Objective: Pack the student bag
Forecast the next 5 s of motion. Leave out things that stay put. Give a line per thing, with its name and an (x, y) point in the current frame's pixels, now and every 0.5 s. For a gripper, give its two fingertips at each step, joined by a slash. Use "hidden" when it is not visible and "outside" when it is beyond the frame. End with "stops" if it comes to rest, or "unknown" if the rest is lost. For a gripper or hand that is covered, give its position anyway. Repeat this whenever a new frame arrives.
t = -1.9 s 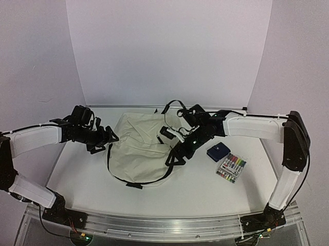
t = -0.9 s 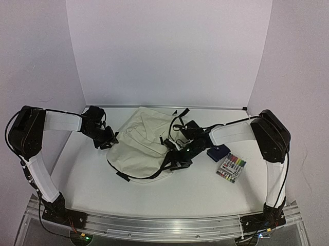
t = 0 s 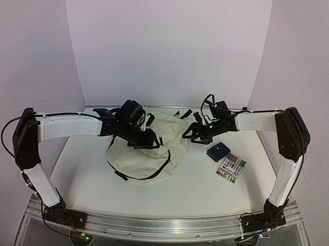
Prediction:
cream backpack with black zipper: (147, 146) (147, 146) (147, 146) (147, 146) (147, 146) (147, 144) (147, 144) (147, 144) (150, 141) stops
robot's left gripper: (152, 146)/(159, 146) (167, 155)/(172, 155) (168, 155)/(173, 155) (170, 155)/(171, 155) (173, 161)/(173, 161) (166, 168)/(166, 168) (171, 154)/(171, 154) (172, 158)/(172, 158) (163, 157)/(165, 157) (142, 161)/(156, 164) (160, 166)/(167, 168)
robot's right gripper: (183, 137)/(191, 141) (181, 137)/(189, 142) (180, 139)/(187, 144) (177, 143)/(185, 148) (176, 146)/(179, 148) (177, 137)/(180, 138) (173, 149)/(181, 154) (170, 157)/(171, 158) (180, 148)/(181, 148) (181, 138)/(187, 142) (174, 153)/(182, 157)

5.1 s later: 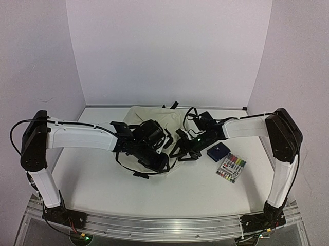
robot's left gripper: (162, 168)/(168, 170) (158, 180)/(166, 182) (154, 170)/(165, 172) (156, 166)/(161, 168) (161, 168)/(170, 171) (164, 169)/(172, 171) (165, 172)/(172, 174) (164, 170)/(173, 173) (165, 169)/(170, 170) (165, 170)/(169, 171) (167, 171)/(167, 171)
robot's right gripper: (171, 156)/(179, 160) (169, 166)/(177, 169) (169, 166)/(177, 168) (170, 163)/(174, 164) (170, 161)/(173, 162) (169, 160)/(172, 161) (169, 159)/(171, 160) (169, 159)/(171, 160) (169, 159)/(172, 161) stops

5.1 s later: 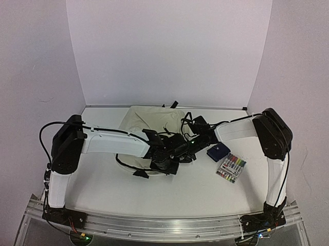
cream backpack with black zipper: (151, 140) (152, 139) (154, 138) (156, 137) (155, 138) (155, 138) (157, 136) (160, 135) stops
robot's left gripper: (169, 170)/(169, 170) (164, 167)/(164, 167) (155, 165)/(155, 165) (160, 164)/(160, 164) (175, 164)/(175, 164) (168, 170)/(168, 170) (145, 170)/(145, 170) (168, 163)/(168, 163) (175, 162)/(175, 162) (175, 164)/(175, 164) (157, 158)/(157, 158)
robot's right gripper: (167, 158)/(173, 162) (172, 155)/(172, 155) (180, 149)/(180, 149) (184, 137)/(191, 142) (181, 154)/(188, 161) (180, 156)/(180, 156) (189, 150)/(189, 150) (187, 134)/(195, 140) (187, 149)/(196, 158) (181, 154)/(182, 155) (187, 150)/(187, 150)

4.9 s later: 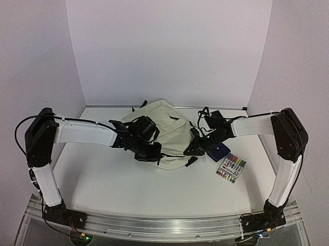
robot's left gripper: (159, 159)/(159, 159) (166, 163)/(166, 163) (171, 162)/(171, 162) (170, 162)/(170, 162) (158, 154)/(158, 154) (156, 152)/(156, 152) (165, 160)/(165, 160) (140, 146)/(140, 146) (122, 143)/(127, 142) (119, 136)/(132, 131) (131, 155)/(139, 154)
robot's right gripper: (186, 154)/(186, 154) (182, 141)/(186, 142) (183, 151)/(194, 160) (175, 153)/(177, 155) (177, 153)/(177, 153) (178, 153)/(178, 153) (181, 157)/(181, 157) (180, 157)/(180, 157) (170, 173)/(177, 173) (185, 124)/(195, 123) (185, 152)/(192, 153)

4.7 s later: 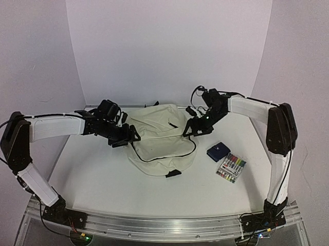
cream backpack with black zipper: (160, 139) (159, 141) (158, 142) (157, 144) (154, 148) (150, 154) stops
robot's left gripper: (127, 143)/(140, 139) (127, 156)/(133, 155) (116, 147)/(130, 143) (132, 159)/(147, 158) (129, 159)/(143, 157) (121, 146)/(134, 144) (151, 145)/(162, 146) (162, 152)/(169, 154) (161, 153)/(168, 155) (164, 156)/(169, 157) (159, 154)/(160, 154)
robot's right gripper: (184, 135)/(194, 135) (181, 168)/(188, 168) (171, 155)/(179, 154) (181, 139)/(191, 141) (181, 153)/(181, 153) (172, 151)/(178, 154) (181, 147)/(189, 151) (181, 162)/(190, 167) (176, 163)/(185, 169) stops

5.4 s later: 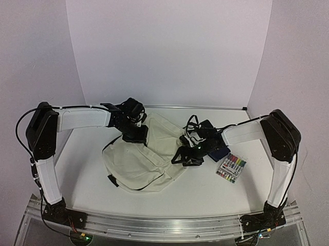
robot's left gripper: (145, 142)/(145, 142) (139, 136)/(139, 136) (144, 135)/(144, 135) (143, 135)/(143, 135) (137, 134)/(137, 134) (133, 128)/(133, 128) (120, 127)/(131, 124) (127, 151)/(138, 148) (130, 149)/(140, 147) (141, 147)/(148, 145) (136, 155)/(138, 154)
robot's right gripper: (174, 162)/(184, 165) (174, 161)/(183, 163) (172, 143)/(179, 141) (157, 156)/(163, 153) (159, 159)/(159, 159) (156, 162)/(157, 162) (161, 141)/(171, 138) (170, 137)/(179, 134) (177, 148)/(182, 147) (174, 135)/(183, 132) (154, 146)/(159, 143)

